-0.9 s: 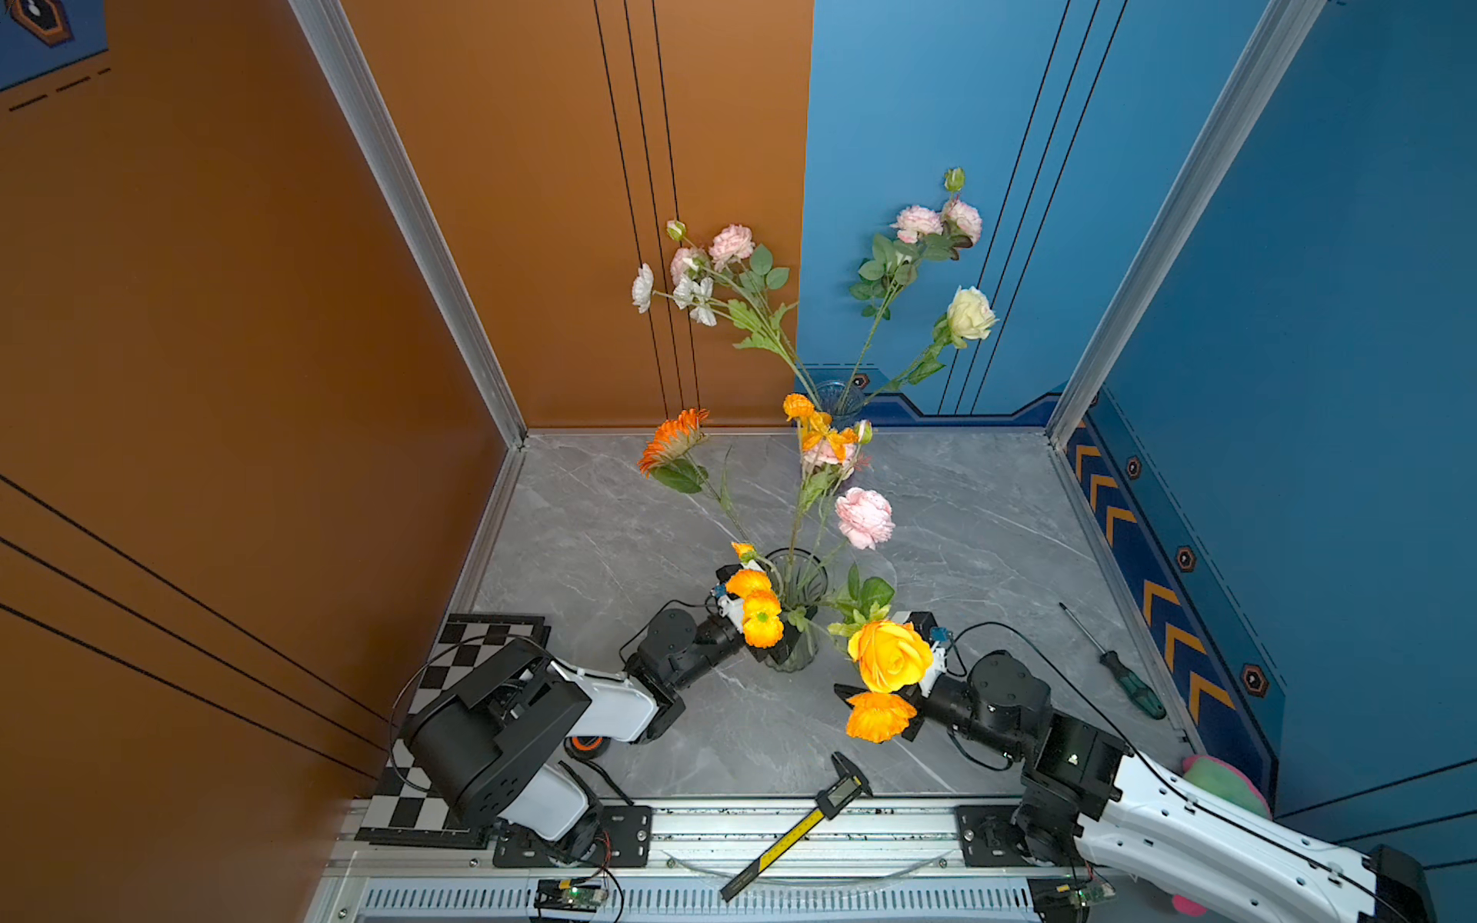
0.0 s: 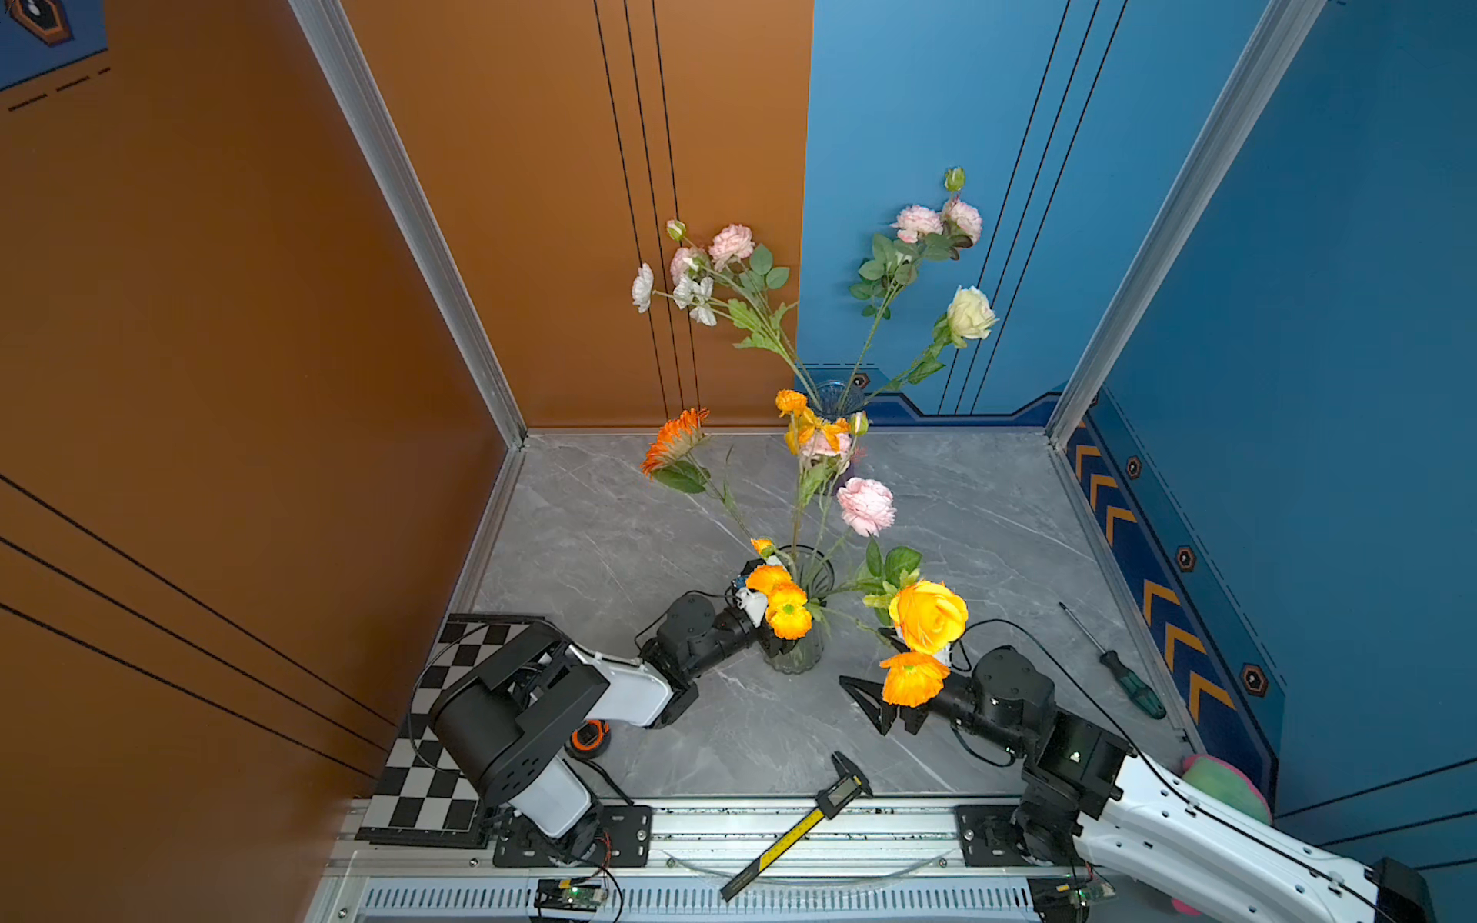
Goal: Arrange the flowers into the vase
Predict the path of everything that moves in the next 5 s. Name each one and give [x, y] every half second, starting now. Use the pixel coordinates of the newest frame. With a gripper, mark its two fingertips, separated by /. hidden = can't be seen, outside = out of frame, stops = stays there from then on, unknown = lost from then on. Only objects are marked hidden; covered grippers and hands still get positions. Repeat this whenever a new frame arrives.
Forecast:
clear glass vase with orange, yellow and pink flowers: [796, 609] [782, 584] [718, 533] [671, 508] [627, 488] [617, 481] [617, 476] [626, 466] [630, 459] stops
robot's left gripper: [799, 570]/[825, 602] [782, 544]/[810, 577] [712, 496]/[747, 524] [652, 465]/[694, 484] [608, 447]/[654, 457] [585, 439]/[628, 440] [588, 448]/[628, 448] [600, 430]/[637, 433] [606, 417]/[642, 420] stops
robot's right gripper: [841, 680]/[877, 634] [835, 665]/[872, 621] [802, 637]/[837, 587] [788, 629]/[822, 578] [764, 608]/[801, 560] [750, 567]/[789, 523] [744, 562]/[780, 525] [736, 543]/[771, 511] [729, 538]/[763, 506] [733, 534]/[767, 503] [738, 531]/[773, 502]

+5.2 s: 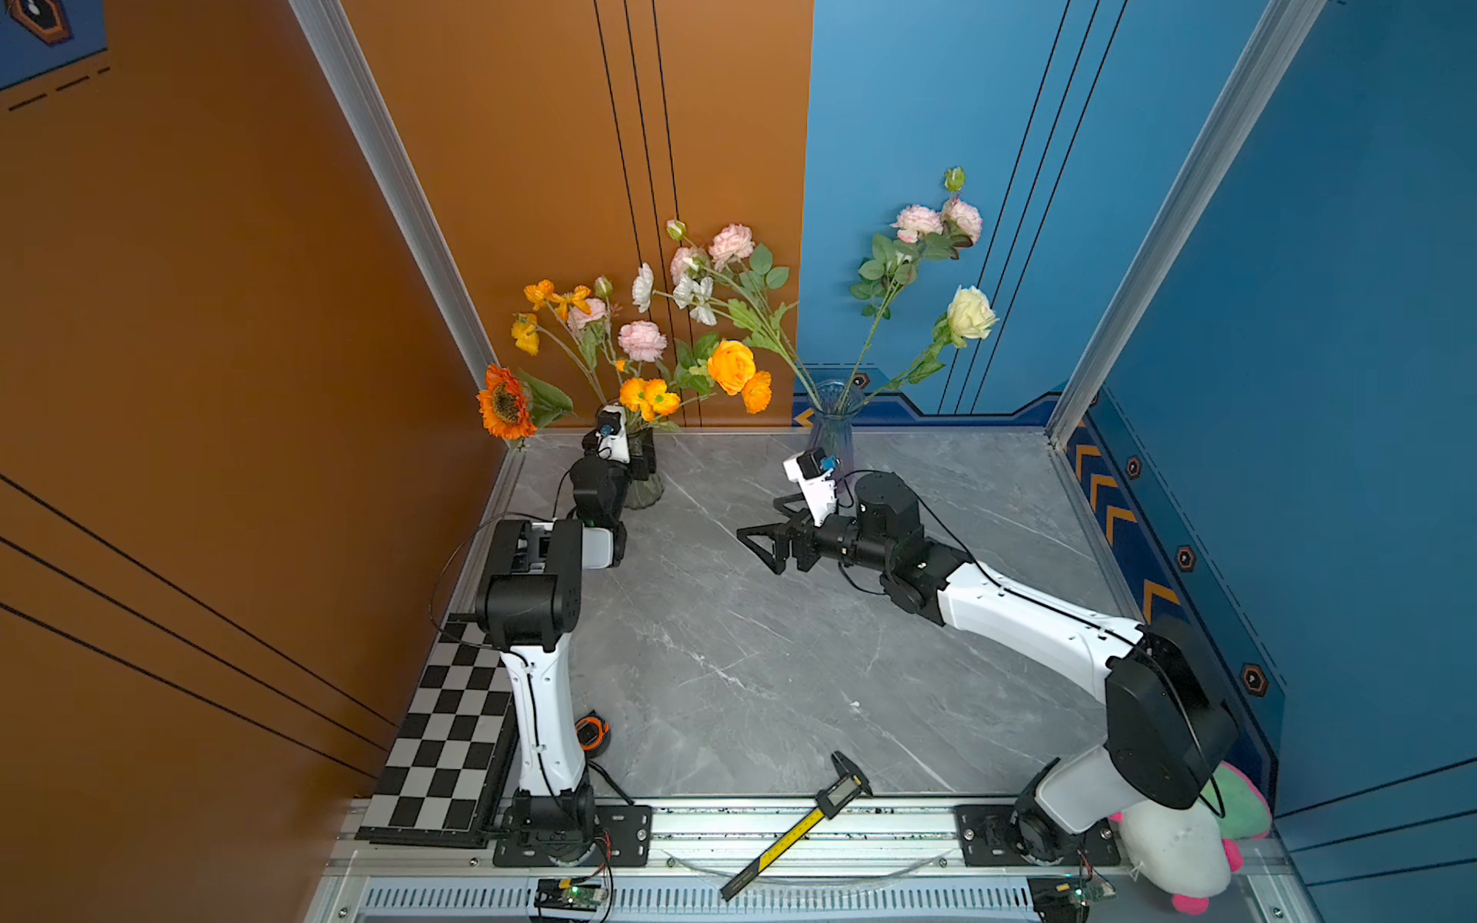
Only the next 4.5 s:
robot's left gripper: [612, 419]/[652, 423] [606, 414]/[653, 420] [604, 426]/[656, 430] [603, 468]/[657, 470] [556, 567]/[624, 558] [554, 604]/[617, 598] [553, 598]/[614, 591] [581, 579]/[638, 578] [581, 566]/[639, 565] [580, 564]/[638, 563]
robot's right gripper: [739, 533]/[774, 504] [741, 537]/[775, 509] [743, 544]/[778, 517] [774, 579]/[809, 551] [872, 630]/[916, 610] [922, 602]/[979, 605] [980, 608]/[1045, 620] [963, 589]/[1026, 593] [937, 582]/[996, 578] [956, 542]/[1013, 545]

